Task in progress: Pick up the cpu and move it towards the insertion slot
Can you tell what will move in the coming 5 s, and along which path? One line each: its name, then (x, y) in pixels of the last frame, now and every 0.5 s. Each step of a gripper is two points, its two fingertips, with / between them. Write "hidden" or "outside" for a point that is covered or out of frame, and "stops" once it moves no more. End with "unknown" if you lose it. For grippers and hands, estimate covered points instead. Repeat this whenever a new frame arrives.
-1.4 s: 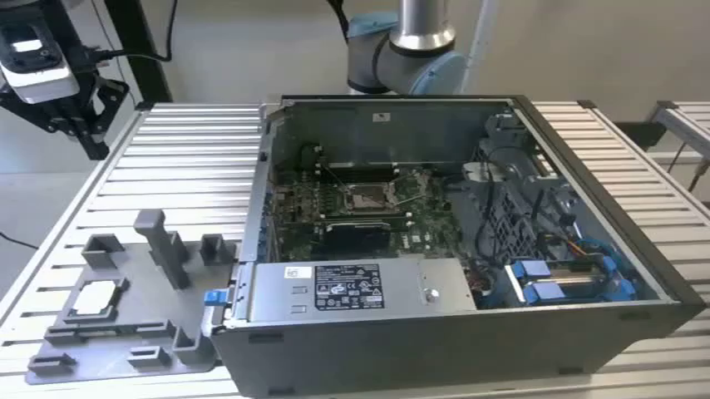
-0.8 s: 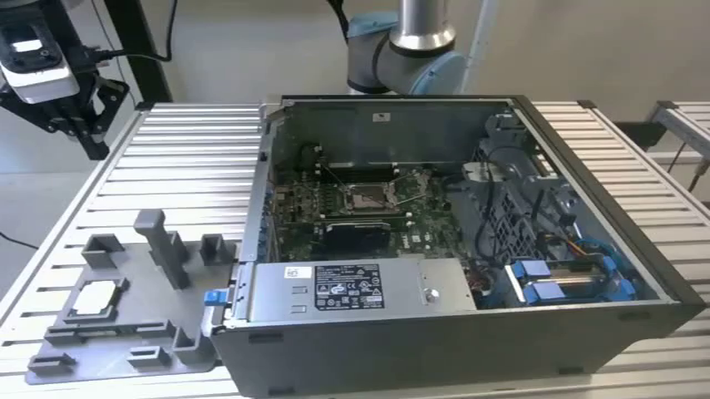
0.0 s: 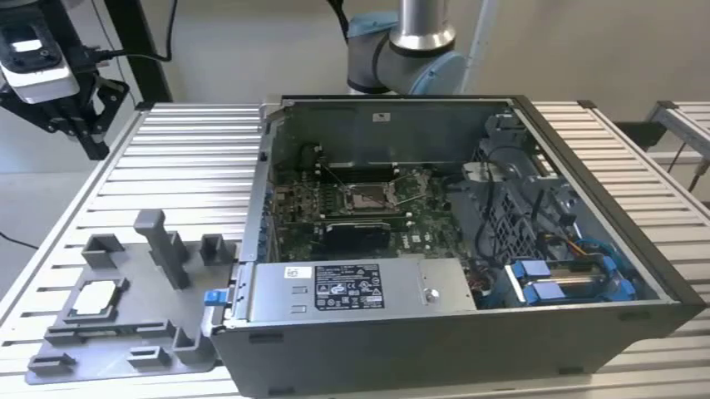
gripper: (109, 154)/(109, 154) (101, 156)/(101, 156) (93, 164)/(93, 164) (83, 175)/(83, 175) (71, 184)/(71, 184) (58, 190)/(58, 190) (52, 191)/(52, 191) (50, 191)/(50, 191) (85, 181)/outside stops

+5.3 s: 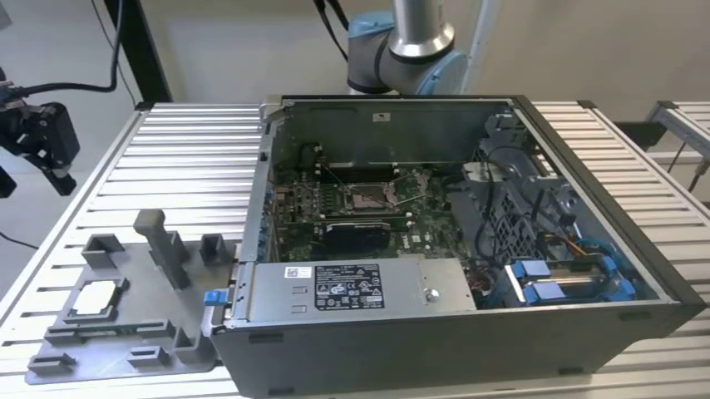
gripper: (86, 182)/(0, 185) (87, 184)/(3, 188) (90, 187)/(6, 190) (91, 188)/(8, 192) (93, 190)/(10, 193) (94, 192)/(12, 195) (96, 194)/(15, 198) (98, 197)/(18, 201) (101, 200)/(21, 204) (104, 205)/(25, 209) (106, 208)/(28, 212)

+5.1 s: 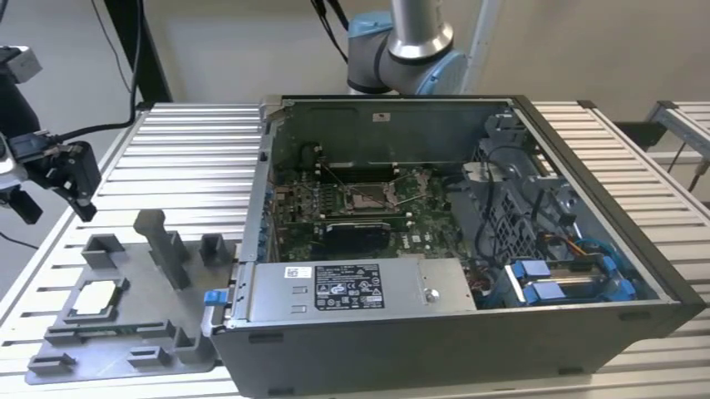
gripper: (106, 209)/(28, 213) (106, 209)/(28, 213) (107, 211)/(30, 215) (109, 214)/(33, 218) (111, 217)/(35, 221) (113, 220)/(38, 224) (115, 223)/(40, 227) (116, 228)/(42, 232) (115, 235)/(41, 239) (114, 242)/(40, 247) (114, 248)/(39, 253)

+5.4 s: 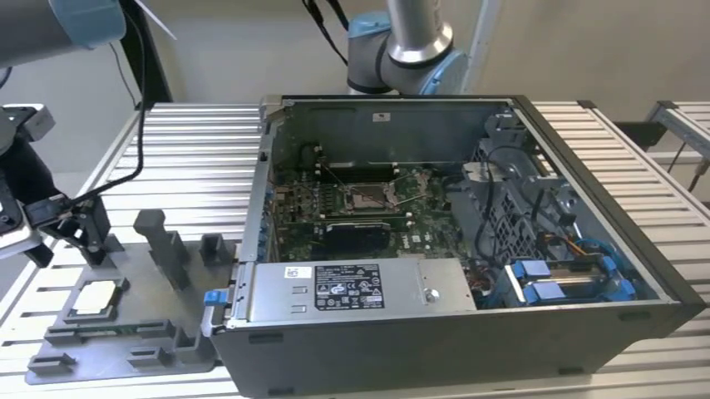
gripper: (115, 252)/(40, 256) (116, 256)/(42, 260) (118, 259)/(45, 263) (120, 263)/(48, 266) (121, 266)/(50, 270) (123, 269)/(52, 273) (124, 272)/(54, 276) (125, 275)/(56, 279) (126, 278)/(58, 282) (128, 281)/(59, 285) (129, 283)/(61, 287)

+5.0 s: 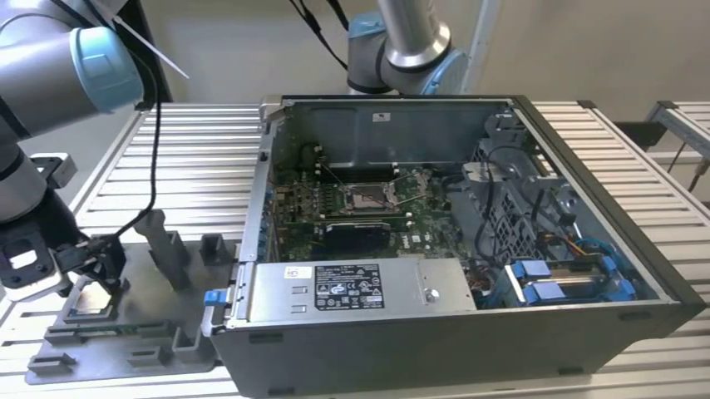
gripper: (129, 283)/(61, 287) (130, 285)/(63, 289) (131, 286)/(64, 290) (131, 288)/(64, 292) (131, 289)/(64, 293) (132, 290)/(65, 294) (132, 290)/(65, 294) (132, 290)/(65, 294) (103, 297)/(103, 297) stops

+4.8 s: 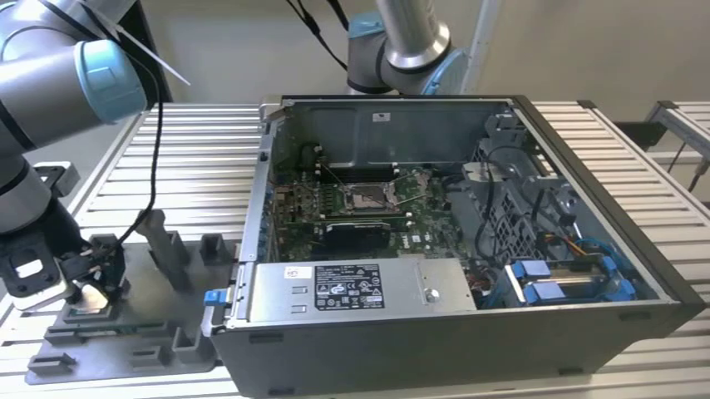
silver square CPU: (93, 297) (83, 287) (72, 277) (61, 267) (50, 256) (39, 245) (27, 233) (14, 219) (5, 206) (1, 193) hidden
gripper: (102, 296)/(102, 296) (94, 288)/(94, 288) (86, 278)/(86, 278) (78, 268)/(78, 268) (68, 257)/(68, 257) (58, 245)/(58, 245) (48, 232)/(48, 232) (36, 218)/(36, 218) (23, 203)/(23, 203) (9, 187)/(9, 187) outside

